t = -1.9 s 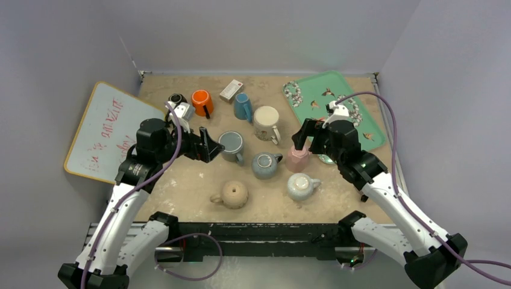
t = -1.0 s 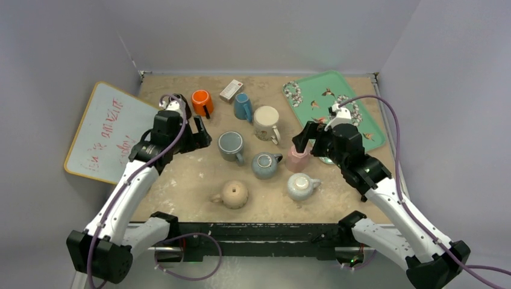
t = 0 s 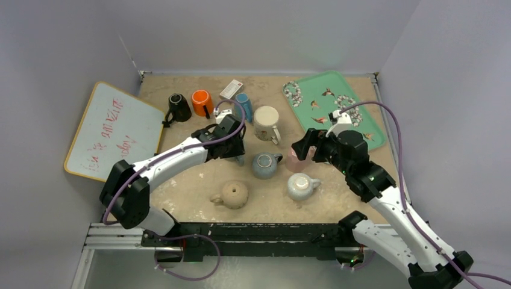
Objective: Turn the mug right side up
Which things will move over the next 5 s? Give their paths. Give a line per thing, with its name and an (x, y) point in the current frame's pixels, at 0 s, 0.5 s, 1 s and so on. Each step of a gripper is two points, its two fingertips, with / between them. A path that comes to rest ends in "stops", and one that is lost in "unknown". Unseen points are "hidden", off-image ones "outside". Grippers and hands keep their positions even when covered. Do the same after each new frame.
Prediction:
robot's left gripper: (232, 152)/(241, 150) (236, 152)/(245, 151) (232, 153)/(242, 151) (231, 153)/(240, 152) (224, 159)/(233, 158) (224, 154)/(232, 154) (226, 156)/(232, 155) (227, 154)/(231, 154) (219, 151)/(223, 150) stops
robot's right gripper: (293, 144)/(314, 143) (291, 149)/(311, 144) (291, 150)/(311, 145) (291, 150)/(311, 146) (292, 151)/(311, 146) (292, 151)/(311, 146) (292, 152)/(310, 147) (291, 152)/(310, 147) (288, 150)/(305, 147) (277, 147)/(290, 146) (251, 156)/(263, 150)

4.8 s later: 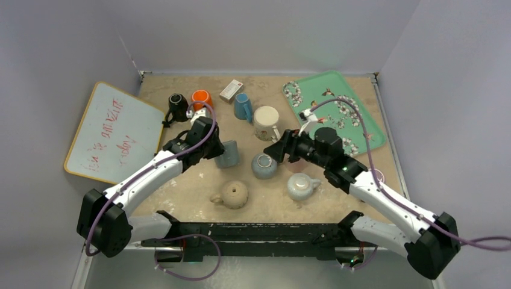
tall grey mug: (227, 154) (228, 154) (229, 154) (229, 153) (230, 152) (230, 151) (229, 150) (229, 150) (233, 151) (235, 145) (245, 122)
robot's left gripper: (220, 149)/(224, 148) (221, 150)/(225, 149) (222, 150)/(226, 149) (223, 150)/(227, 149) (223, 150)/(227, 148) (223, 150)/(226, 148) (222, 150)/(225, 148) (220, 147)/(227, 144) (203, 144)/(216, 140) (188, 135)/(205, 132) (183, 136)/(201, 134)
robot's right gripper: (264, 150)/(276, 147) (227, 162)/(240, 151) (220, 163)/(234, 152) (218, 162)/(231, 152) (220, 158)/(229, 151) (217, 157)/(224, 152) (221, 155)/(224, 153) (221, 155)/(225, 153) (226, 154)/(229, 153) (237, 140)/(240, 140) (252, 112)/(254, 114)

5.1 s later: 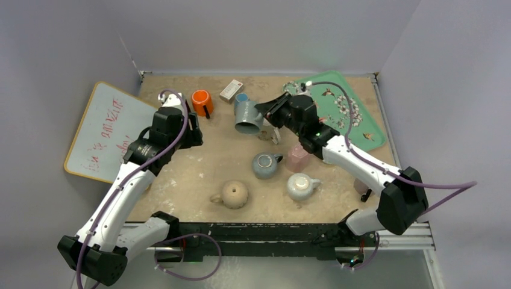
tall grey mug: (249, 117) (248, 116) (242, 121) (249, 115) (283, 88) (292, 90) (300, 92) stops
robot's left gripper: (183, 136)/(201, 134) (200, 134)/(214, 135) (201, 134)/(215, 135) (196, 136)/(210, 138) (190, 141)/(204, 142) stops
robot's right gripper: (257, 106)/(259, 108) (265, 99)/(266, 102) (247, 111)/(248, 114) (255, 103)/(256, 107) (307, 78)/(306, 82) (316, 92)/(315, 95) (315, 87)/(313, 90) (313, 83)/(310, 89) (314, 79)/(310, 87) (316, 76)/(315, 84) (318, 84)/(325, 91)

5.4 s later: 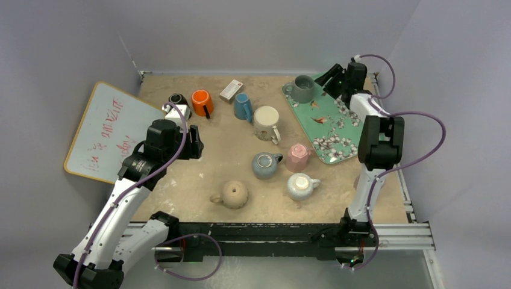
robot's left gripper: (188, 144)/(202, 145) (188, 144)/(202, 145) (188, 144)/(202, 145) (188, 144)/(202, 146) (192, 147)/(206, 148) (192, 167)/(203, 159) (200, 194)/(206, 183) (210, 201)/(215, 189) (213, 199)/(217, 189) (211, 192)/(213, 188) (215, 190)/(219, 181)
robot's right gripper: (316, 81)/(324, 89) (308, 83)/(315, 92) (308, 79)/(311, 86) (306, 81)/(310, 88) (308, 79)/(315, 86) (275, 110)/(287, 110) (279, 129)/(291, 128) (280, 130)/(291, 129) (280, 132)/(291, 130) stops

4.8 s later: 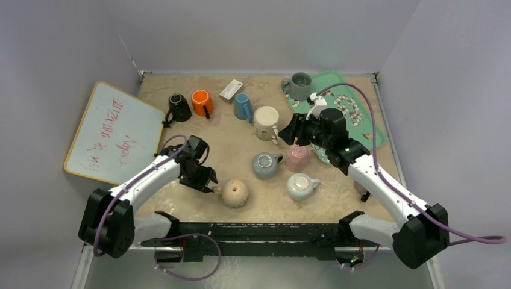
round tan mug: (234, 193) (235, 193) (235, 194) (234, 191) (229, 180) (232, 174) (235, 168) (243, 164) stops
robot's left gripper: (212, 190)/(216, 183) (218, 192)/(221, 185) (219, 192)/(222, 185) (219, 187)/(220, 183) (216, 171)/(218, 168) (221, 160)/(223, 158) (229, 151)/(231, 151) (237, 145)/(239, 146) (241, 145)/(242, 146) (238, 145)/(239, 147) (237, 147)/(239, 148)
robot's right gripper: (279, 133)/(290, 131) (280, 134)/(291, 133) (281, 134)/(292, 132) (280, 134)/(292, 133) (278, 135)/(288, 133) (269, 135)/(276, 130) (259, 135)/(263, 129) (246, 144)/(247, 136) (241, 149)/(240, 143) stops

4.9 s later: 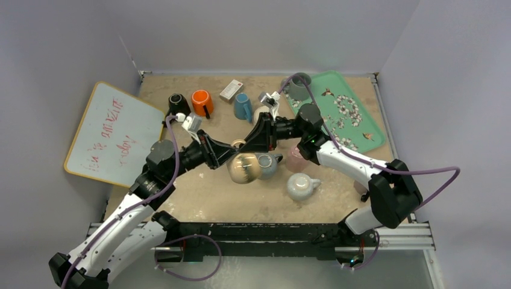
round tan mug: (244, 166) (247, 158) (246, 138) (266, 107) (303, 88) (313, 94) (322, 99) (328, 101) (327, 94) (327, 88) (329, 86)
robot's left gripper: (237, 147)/(239, 149) (233, 147)/(239, 152) (221, 141)/(236, 153) (199, 139)/(220, 154) (197, 143)/(218, 158) (194, 144)/(216, 159) (194, 144)/(215, 160) stops
robot's right gripper: (240, 148)/(240, 146) (242, 139)/(241, 138) (245, 122)/(245, 121) (270, 88)/(272, 89) (318, 76)/(320, 79) (337, 91)/(338, 95) (347, 106)/(347, 109) (343, 103)/(342, 106) (340, 97)/(339, 100) (341, 92)/(339, 96) (341, 89)/(340, 94)

